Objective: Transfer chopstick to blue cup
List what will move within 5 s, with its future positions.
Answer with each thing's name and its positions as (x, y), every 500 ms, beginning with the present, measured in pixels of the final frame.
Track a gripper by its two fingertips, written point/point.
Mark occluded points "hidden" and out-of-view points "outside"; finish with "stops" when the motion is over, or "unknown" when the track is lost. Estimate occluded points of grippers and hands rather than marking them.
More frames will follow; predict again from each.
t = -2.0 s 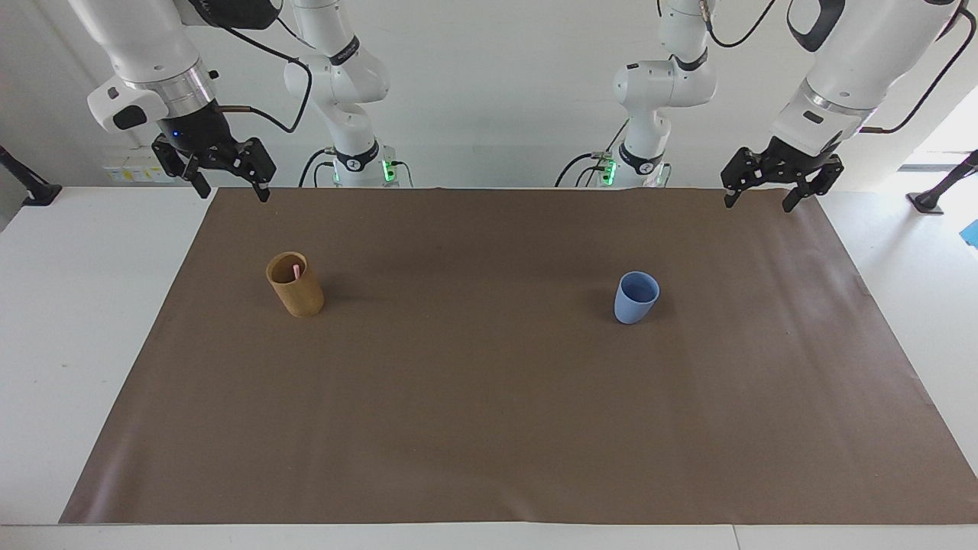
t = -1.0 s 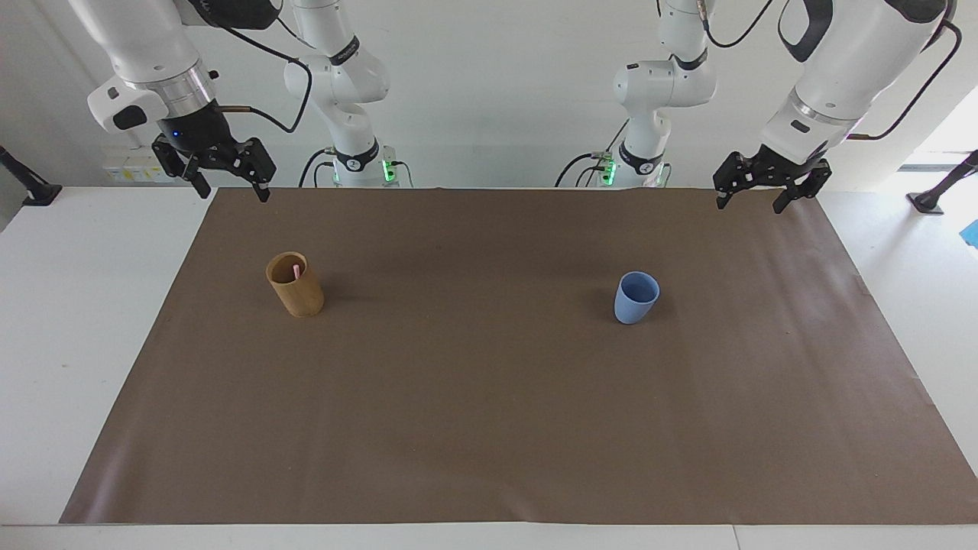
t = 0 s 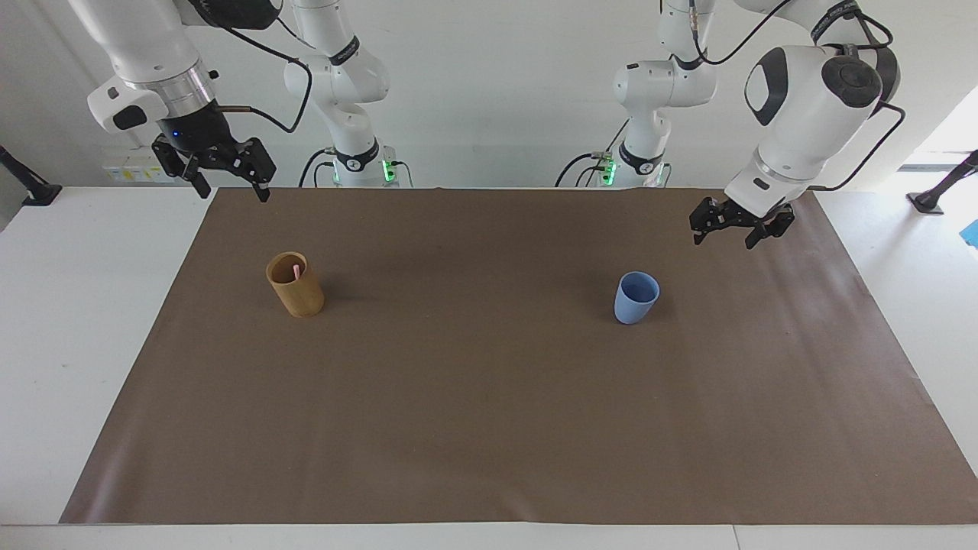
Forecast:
blue cup: (636, 298) (636, 298) (636, 298) (636, 298) (636, 298) (632, 297) (549, 284) (505, 286) stops
robot's left gripper: (702, 241)/(750, 244) (674, 265)/(719, 267) (651, 289)/(693, 288) (634, 297)/(672, 296) (650, 300)/(653, 300) (604, 291)/(606, 291) (530, 282)/(532, 282) (519, 288)/(521, 288) (524, 294)/(549, 294) (615, 289)/(662, 287) (700, 280)/(749, 282)

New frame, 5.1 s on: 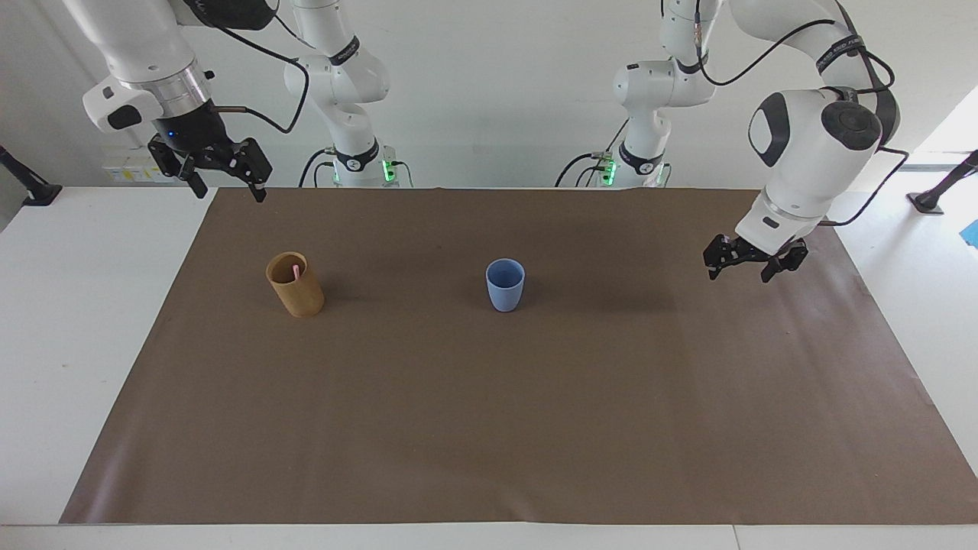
pink chopstick: (301, 287) (301, 287) (301, 287) (301, 287) (300, 286) (284, 272) (257, 251) (279, 242) (358, 240) (459, 241) (494, 244)
robot's left gripper: (712, 278)/(761, 280) (736, 244)/(788, 247) (748, 203)/(805, 207) (757, 202)/(813, 205) (754, 201)/(809, 204) (747, 196)/(801, 201) stops
robot's right gripper: (206, 194)/(261, 198) (209, 204)/(266, 208) (247, 255)/(302, 257) (288, 274)/(312, 274) (286, 270)/(307, 270) (286, 268)/(292, 268) (233, 219)/(238, 219) (283, 207)/(288, 207) (394, 199)/(398, 200) (460, 204)/(464, 205) (474, 220)/(478, 221)

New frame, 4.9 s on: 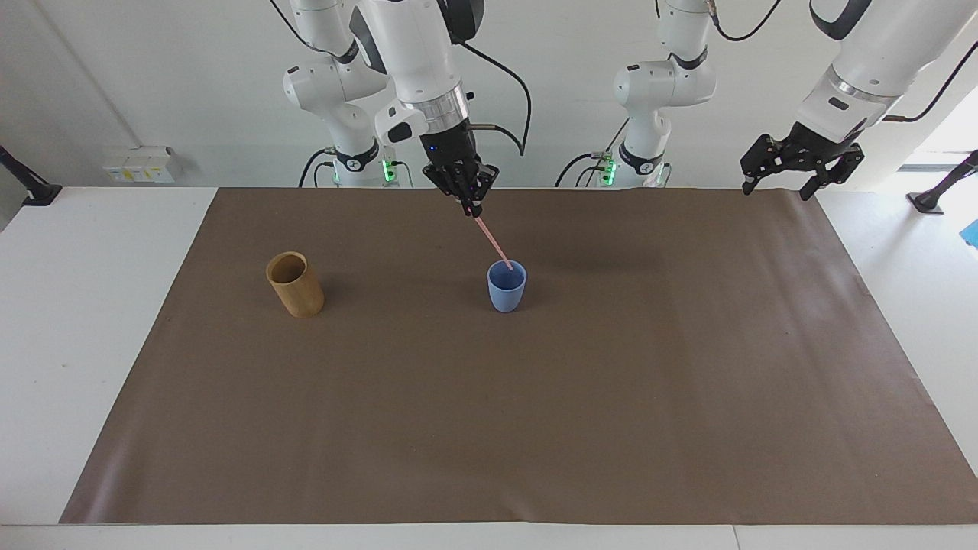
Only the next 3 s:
pink chopstick: (494, 241) (497, 252) (494, 263) (496, 278) stops
robot's right gripper: (472, 216)/(476, 217) (486, 234)/(491, 234) (484, 238)/(495, 239) (466, 236)/(493, 239) (352, 209)/(400, 214) (244, 186)/(297, 191) (216, 189)/(272, 197)

